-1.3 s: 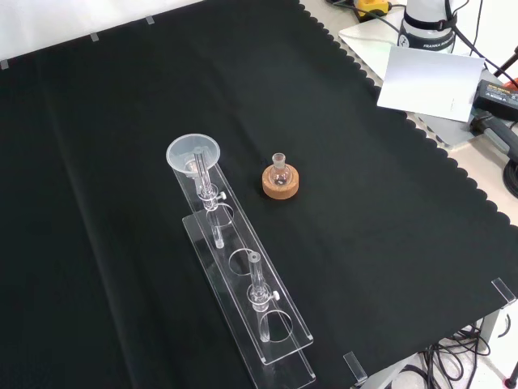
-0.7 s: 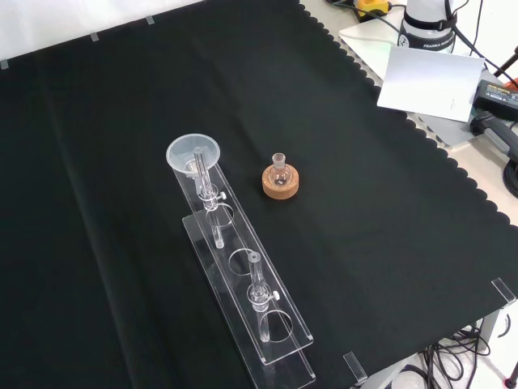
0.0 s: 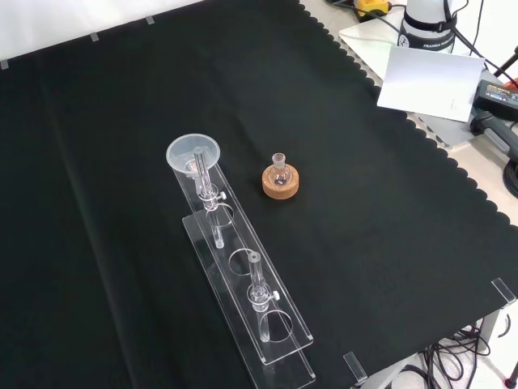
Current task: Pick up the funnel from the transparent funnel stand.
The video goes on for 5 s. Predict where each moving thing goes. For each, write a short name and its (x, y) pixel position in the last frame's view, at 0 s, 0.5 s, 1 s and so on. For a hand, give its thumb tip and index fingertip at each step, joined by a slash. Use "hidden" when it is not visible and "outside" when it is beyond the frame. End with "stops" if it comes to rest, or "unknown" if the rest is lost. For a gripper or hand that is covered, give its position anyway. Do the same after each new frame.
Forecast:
translucent plastic funnel: (193, 156) (193, 156) (193, 156) (193, 156) (193, 156) (193, 156) (193, 156) (193, 156) (193, 156) (193, 150) (193, 139)
white five-fingered robot hand: outside outside (222, 38)/(159, 29) (235, 78)/(163, 69) (248, 118)/(165, 112) (253, 141)/(167, 143) (256, 160)/(168, 171) (246, 161)/(160, 171) (237, 163)/(155, 172) (231, 160)/(155, 163) (227, 153)/(154, 147)

